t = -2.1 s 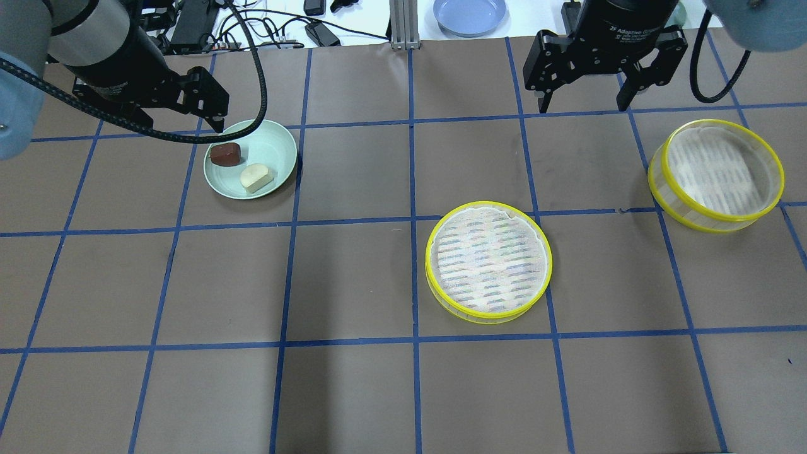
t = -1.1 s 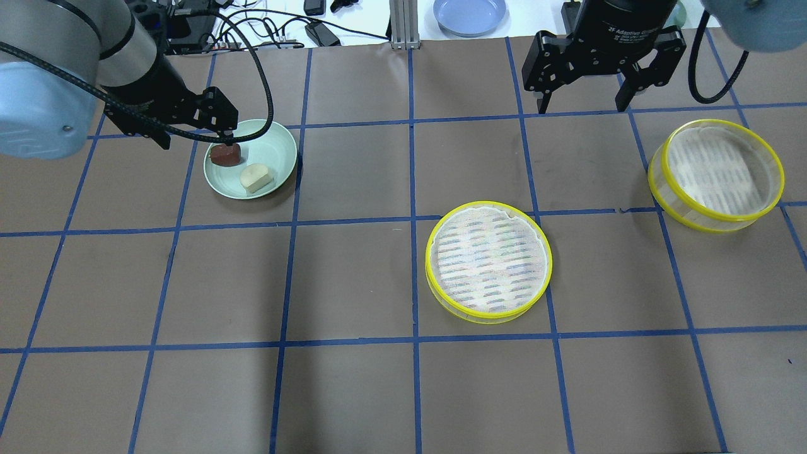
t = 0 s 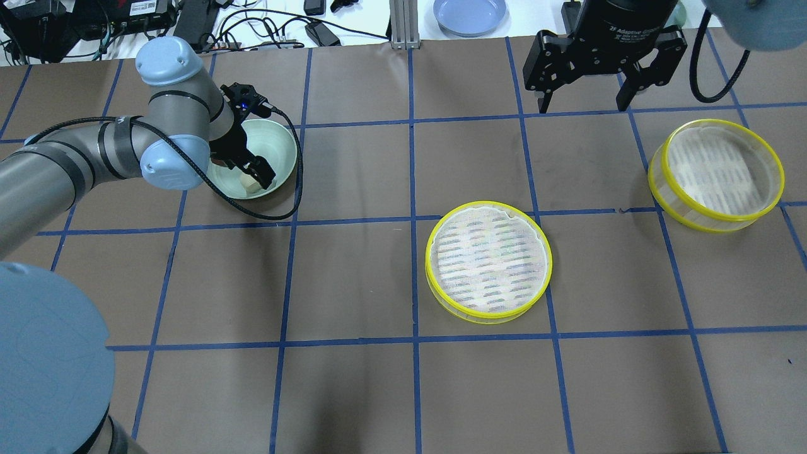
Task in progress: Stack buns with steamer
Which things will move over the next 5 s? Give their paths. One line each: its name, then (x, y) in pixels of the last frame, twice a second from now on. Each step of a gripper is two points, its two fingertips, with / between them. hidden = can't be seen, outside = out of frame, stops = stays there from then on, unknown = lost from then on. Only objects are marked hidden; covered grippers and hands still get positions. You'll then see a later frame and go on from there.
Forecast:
white bun: (256, 178) (258, 171) (260, 164) (269, 153) (355, 147) (426, 207) (448, 245) (450, 257) (451, 264) stops
yellow-rimmed steamer tray: (716, 175) (716, 175) (716, 175) (716, 175) (716, 175) (718, 180) (724, 194) (701, 206) (646, 211) (581, 220) (512, 240)
robot's left gripper: (236, 167)/(267, 185) (241, 169)/(267, 187) (249, 177)/(257, 183) (261, 150)/(264, 151) (350, 146)/(353, 145) (440, 206)/(443, 205) (450, 250)/(454, 249) (438, 251)/(469, 243) (430, 250)/(477, 233) (359, 184)/(406, 173) (244, 143)/(290, 144)
robot's right gripper: (545, 108)/(617, 107) (553, 106)/(624, 104) (666, 93)/(732, 87) (758, 124)/outside (771, 178)/outside (769, 193)/(799, 186) (781, 189)/(785, 188) (776, 183)/(780, 183) (720, 179)/(725, 178) (645, 202)/(650, 201) (564, 223)/(569, 222)

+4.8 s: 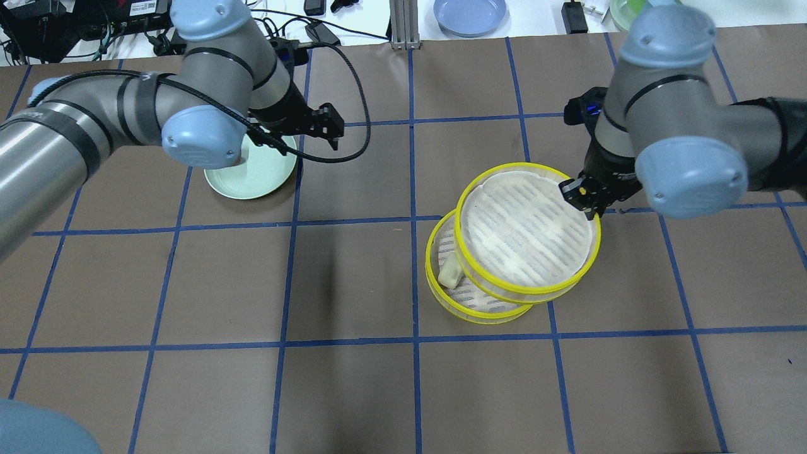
brown bun: hidden (226, 154) (226, 154) (224, 155) (220, 150) (243, 138) (315, 139) (416, 175) (452, 219) (456, 246) (446, 236)
yellow-rimmed steamer tray: (527, 232) (494, 249) stops
robot's left gripper: (285, 151)/(332, 147) (208, 140)/(252, 148) (203, 142)/(241, 154) (207, 152)/(240, 161) (218, 153)/(225, 155) (232, 139)/(237, 139) (309, 137)/(313, 136) (421, 175)/(424, 173) (461, 220)/(466, 216) (453, 242)/(490, 214) (406, 204)/(453, 175)
robot's right gripper: (588, 215)/(594, 214) (553, 231)/(557, 230) (553, 233)/(558, 232) (550, 234)/(555, 233) (545, 233)/(558, 230) (524, 186)/(576, 180) (539, 142)/(604, 137) (551, 120)/(624, 118) stops

